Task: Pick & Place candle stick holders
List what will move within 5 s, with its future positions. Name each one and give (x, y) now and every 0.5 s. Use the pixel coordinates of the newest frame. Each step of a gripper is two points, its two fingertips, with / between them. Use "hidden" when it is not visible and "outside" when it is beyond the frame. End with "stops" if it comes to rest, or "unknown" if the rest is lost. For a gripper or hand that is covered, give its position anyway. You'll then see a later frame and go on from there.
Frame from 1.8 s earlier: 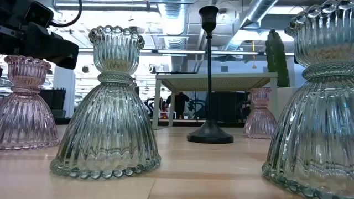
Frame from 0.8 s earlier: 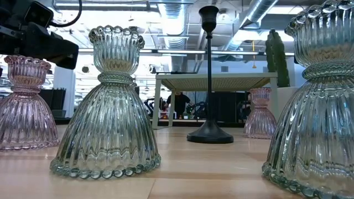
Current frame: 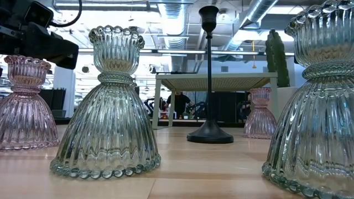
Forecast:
robot's left gripper: (78, 53)/(78, 53) (78, 53)/(78, 53) (78, 53)/(78, 53) (78, 53)/(78, 53) (78, 53)/(78, 53) (79, 52)/(78, 52) (79, 51)/(79, 51) (79, 50)/(79, 50) (80, 48)/(79, 48) stops
robot's right gripper: (286, 31)/(286, 31) (286, 31)/(286, 31) (286, 31)/(286, 31) (286, 31)/(286, 31) (286, 31)/(286, 31) (286, 31)/(286, 31) (286, 31)/(286, 31) (286, 31)/(286, 31) (286, 31)/(286, 31) (284, 41)/(284, 41) (282, 31)/(282, 31)

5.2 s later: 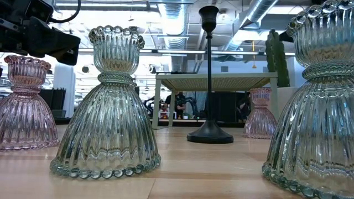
robot's left gripper: (81, 46)/(81, 46) (81, 46)/(81, 46) (81, 46)/(81, 46) (81, 46)/(81, 46) (81, 46)/(81, 46) (81, 47)/(81, 47) (86, 59)/(85, 59) (86, 59)/(86, 58) (88, 59)/(88, 59) (88, 60)/(88, 60) (88, 68)/(88, 68)
robot's right gripper: (280, 37)/(280, 37) (278, 48)/(278, 48) (275, 50)/(275, 50) (286, 80)/(286, 80) (285, 103)/(285, 103) (276, 101)/(277, 102) (282, 97)/(283, 97) (334, 104)/(333, 104) outside outside outside

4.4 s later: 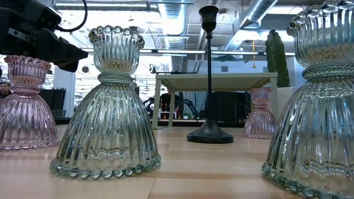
short black candlestick: hidden hidden hidden hidden hidden (247, 15) (237, 28) (220, 48) (210, 61) (212, 63) (213, 64)
robot's left gripper: (88, 59)/(88, 59) (88, 66)/(88, 66) (87, 77)/(87, 77) stops
robot's right gripper: outside outside outside outside outside (272, 16)/(272, 16) (217, 37)/(217, 37) (206, 63)/(206, 63) (209, 71)/(209, 71) (209, 76)/(209, 76) (208, 75)/(212, 76)

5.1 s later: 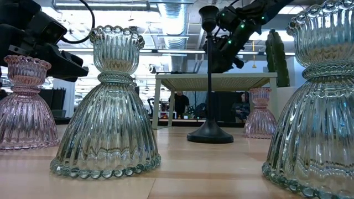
tall black candlestick: (210, 81) (210, 81) (210, 81) (210, 81) (210, 81) (210, 81) (210, 81) (208, 80) (208, 80) (205, 82) (204, 61)
pink glass candle holder: (261, 114) (261, 114) (261, 114) (261, 114) (261, 114) (261, 114) (253, 114) (243, 114) (240, 114) stops
robot's right gripper: (208, 75)/(212, 76) (211, 67)/(218, 70) (231, 34)/(234, 42) (259, 10)/(259, 12) (251, 31)/(251, 31) (240, 56)/(240, 56) (228, 85)/(227, 88) (209, 62)/(209, 73) (204, 60)/(205, 70) (197, 61)/(198, 64) (196, 43)/(196, 44)

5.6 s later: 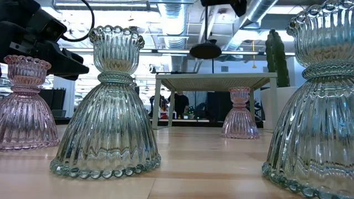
tall black candlestick: (206, 17) (212, 41) (213, 48) stops
robot's right gripper: (203, 4)/(203, 4) (208, 32)/(208, 32) (210, 41)/(210, 41) (207, 44)/(208, 45) (206, 42)/(211, 46) (219, 30)/(223, 36) (257, 26)/(257, 32) (260, 58)/(259, 58) (259, 74)/(259, 74) (267, 78)/(267, 78) (268, 85)/(268, 85)

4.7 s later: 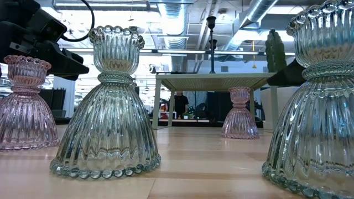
pink glass candle holder: (240, 114) (240, 114) (240, 114) (240, 114) (239, 114) (239, 114) (237, 102) (236, 71) (235, 40) (236, 44) (236, 58)
robot's right gripper: (268, 82)/(268, 82) (269, 85)/(269, 85) (275, 91)/(275, 91) (276, 88)/(275, 93) (256, 96)/(257, 100) (232, 99)/(236, 105) (227, 104)/(230, 107) (225, 72)/(228, 78) (228, 24)/(231, 30) (231, 48)/(236, 50) (231, 63)/(236, 64)

